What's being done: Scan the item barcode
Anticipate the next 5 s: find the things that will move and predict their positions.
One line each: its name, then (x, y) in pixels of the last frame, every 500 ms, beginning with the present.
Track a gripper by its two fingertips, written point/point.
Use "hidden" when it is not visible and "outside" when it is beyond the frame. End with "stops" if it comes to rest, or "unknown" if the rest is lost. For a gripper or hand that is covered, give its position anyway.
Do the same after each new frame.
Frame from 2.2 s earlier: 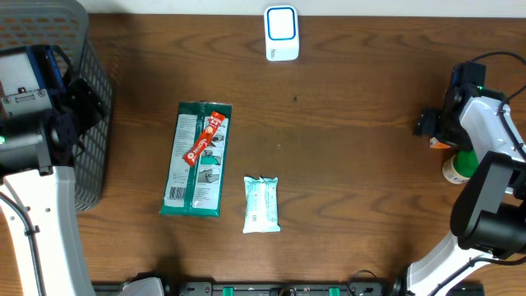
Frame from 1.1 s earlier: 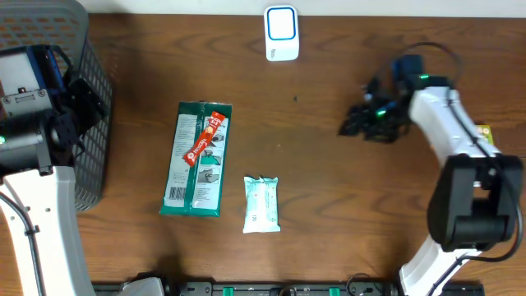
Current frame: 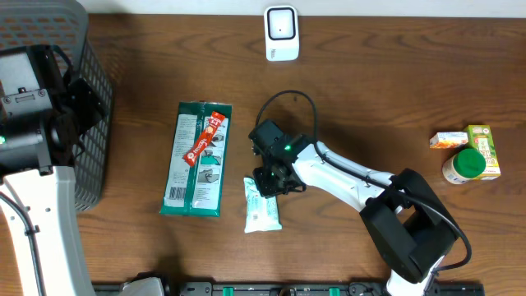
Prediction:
mint green wipes packet: (262, 204) (281, 175) (281, 173) (282, 170) (282, 169) (282, 169) (282, 169) (275, 169) (275, 169) (283, 163) (290, 157)
robot's right gripper: (263, 191)/(271, 189) (290, 155)/(298, 154) (299, 150)/(317, 150) (286, 171)/(307, 174) (281, 169)/(295, 170) (282, 166)/(296, 167) (288, 167)/(297, 169) (277, 168)/(289, 170) (278, 168)/(287, 169) (292, 155)/(292, 155) (298, 143)/(298, 143)

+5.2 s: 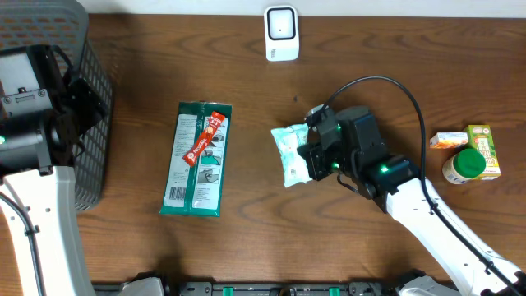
mint green wipes packet: (293, 155) (294, 157) (294, 158) (296, 157) (305, 141) (299, 105) (290, 65) (280, 26) (279, 15) (280, 11) (280, 9)
robot's right gripper: (300, 150)/(300, 150) (301, 152)/(301, 152) (301, 153)/(301, 153) (303, 152)/(303, 152) (313, 144)/(313, 144) (328, 69)/(328, 69) (291, 53)/(291, 53) (269, 11)/(269, 11) outside (277, 2)/(277, 2) outside

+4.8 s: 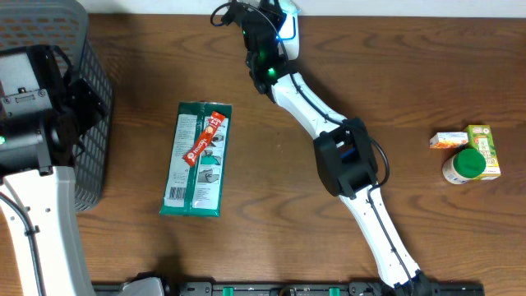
mint green wipes packet: (281, 9) (279, 9) (273, 12) (279, 9) (319, 52) (359, 94) (391, 131) (402, 136) (402, 136) (415, 139) (425, 141)
robot's right gripper: outside (273, 7)/(273, 7) (271, 14)/(271, 14) (273, 2)/(273, 2) (298, 17)/(298, 17) (358, 85)/(358, 85) (397, 126)/(397, 126) (387, 128)/(420, 126) (360, 131)/(377, 131) (376, 138)/(397, 137) (392, 142)/(416, 140)

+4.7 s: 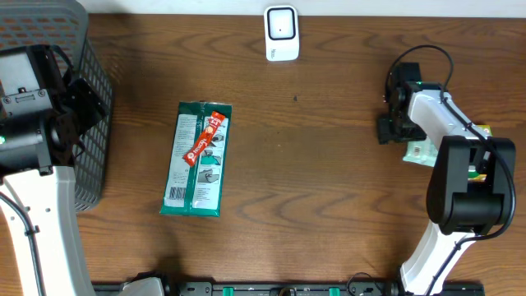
robot's right gripper: (386, 140)/(410, 138) (371, 139)/(395, 139) (277, 125)/(296, 127) (209, 127)/(229, 123) (183, 134)/(200, 131) (189, 152)/(201, 150) (196, 155)/(208, 153) (192, 145)/(205, 142) (196, 144)/(206, 142) (200, 142)/(201, 142) (237, 123)/(237, 123)

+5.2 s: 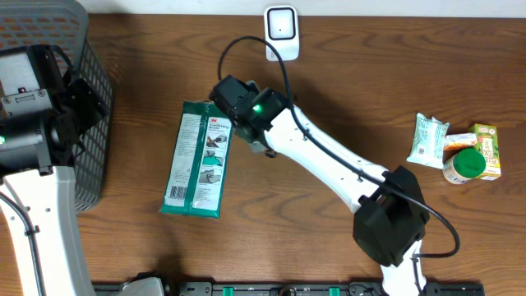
red coffee stick sachet: hidden (315, 130) (316, 139) (307, 138) (305, 140) (305, 141) (304, 140) (300, 140) (294, 141) (288, 142) (287, 143)
robot's right gripper: (274, 128)/(274, 128) (330, 135)/(330, 135) (315, 147)/(315, 147) (307, 146)/(307, 146) (313, 145)/(313, 145) (304, 153)/(305, 153) (293, 153)/(302, 146) (303, 137)/(307, 136) (324, 142)/(324, 142) (292, 145)/(292, 145) (281, 151)/(281, 151)

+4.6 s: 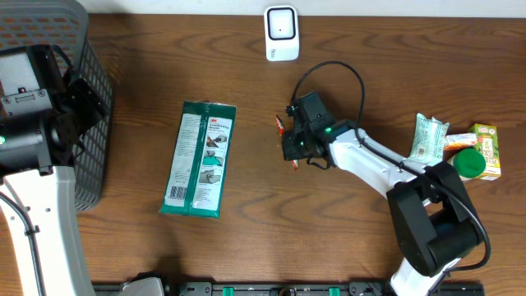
robot's right gripper: (288, 146)/(288, 146) (279, 153)/(279, 153) (291, 129)/(291, 129) (279, 155)/(279, 155) (293, 124)/(293, 124) (290, 147)/(290, 147) (286, 130)/(286, 130) (279, 137)/(280, 136) (283, 122)/(298, 120) (287, 152)/(298, 149) (287, 166)/(299, 160)

